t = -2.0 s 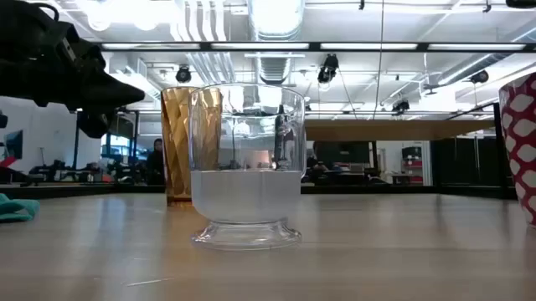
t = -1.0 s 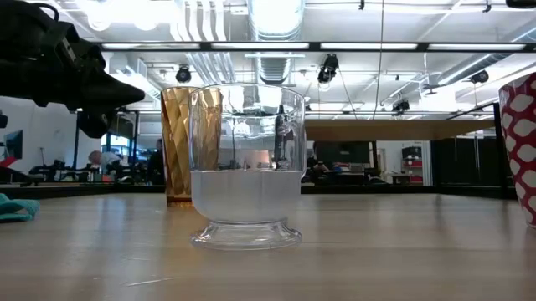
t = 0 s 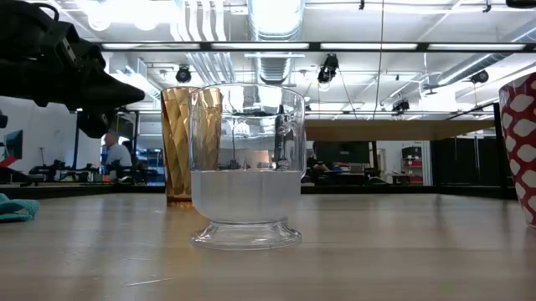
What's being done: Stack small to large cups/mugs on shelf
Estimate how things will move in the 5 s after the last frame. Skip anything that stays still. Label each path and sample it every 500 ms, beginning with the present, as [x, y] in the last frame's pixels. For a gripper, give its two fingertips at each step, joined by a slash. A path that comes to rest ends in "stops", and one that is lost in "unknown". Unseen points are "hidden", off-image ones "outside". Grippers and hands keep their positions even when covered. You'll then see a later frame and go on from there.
robot's left gripper: [141, 103]/[141, 103] [141, 103]/[141, 103] [141, 103]/[141, 103] [142, 104]/[142, 104] [142, 104]/[142, 104] [147, 75]/[147, 75] [147, 68]/[147, 68] [144, 53]/[144, 53] [157, 15]/[157, 15] outside outside

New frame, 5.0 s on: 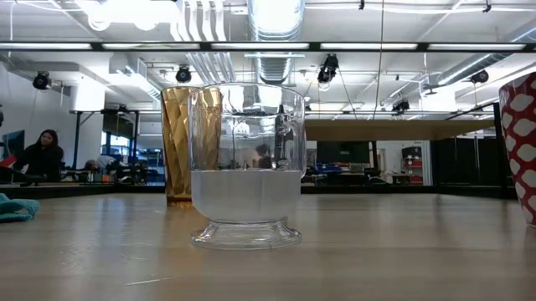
gold faceted cup: [192, 146] [192, 146] [192, 146] [192, 146] [192, 146] [192, 146] [192, 146] [192, 146] [196, 116] [229, 48] [263, 33]
robot's left gripper: outside outside outside outside [207, 30]/[206, 18] [197, 83]/[199, 74] [200, 74]/[201, 66] [195, 106]/[196, 101] [195, 86]/[195, 86] outside [270, 4]/[270, 4]

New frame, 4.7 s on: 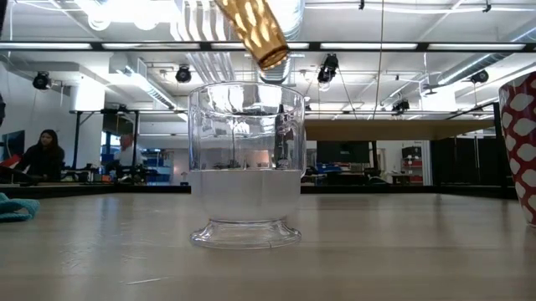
gold faceted cup: [249, 17] [273, 44] [293, 68] [296, 77] [299, 78] [303, 80] [300, 83] [303, 84] [306, 85] [310, 85] [311, 85]
robot's left gripper: outside [286, 16]/[286, 16] [289, 40]/[289, 40] [294, 49]/[294, 49] [294, 49]/[295, 48] [302, 44]/[304, 42] [309, 50]/[311, 48] [317, 56]/[319, 55] [316, 37]/[318, 36] outside outside
robot's right gripper: outside outside outside/[375, 0] outside outside outside/[375, 0] outside/[375, 0] outside/[375, 0] outside/[374, 0] outside outside

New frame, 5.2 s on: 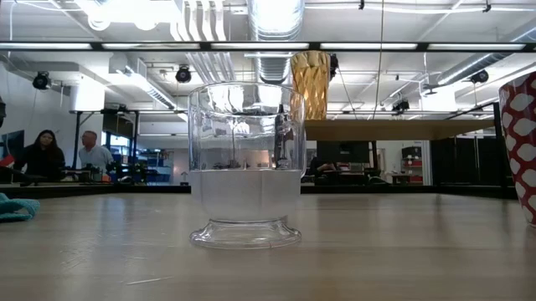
robot's right gripper: outside [510, 16]/[508, 21] outside outside outside outside [523, 29]/outside outside outside outside outside

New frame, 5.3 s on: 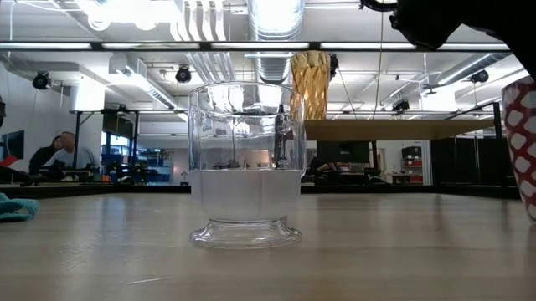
red and white patterned mug: [530, 147] [504, 92] [453, 64] [422, 63] [412, 70] [403, 77] [390, 85] [368, 87] [377, 91] [379, 93] [381, 94]
robot's left gripper: outside outside outside outside outside outside [288, 6]/[290, 3] outside stops
robot's right gripper: outside outside [430, 31]/[431, 31] [418, 40]/[418, 40] [404, 58]/[404, 58] [394, 57]/[394, 57] [389, 68]/[389, 68] [359, 66]/[359, 66] [379, 72]/[380, 73] [382, 76]/[382, 76] [380, 76]/[381, 77]

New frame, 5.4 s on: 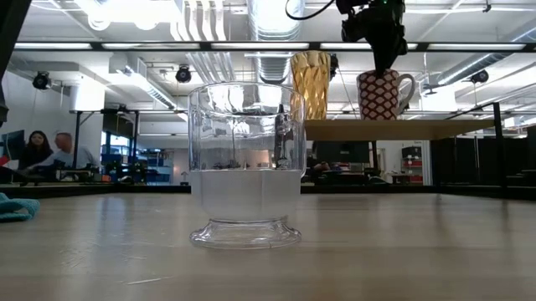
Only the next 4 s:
robot's right gripper: [380, 76]/[381, 78] [376, 78]/[377, 79] [361, 77]/[363, 78] [353, 76]/[355, 77] [356, 53]/[358, 55] outside outside outside/[364, 5] outside

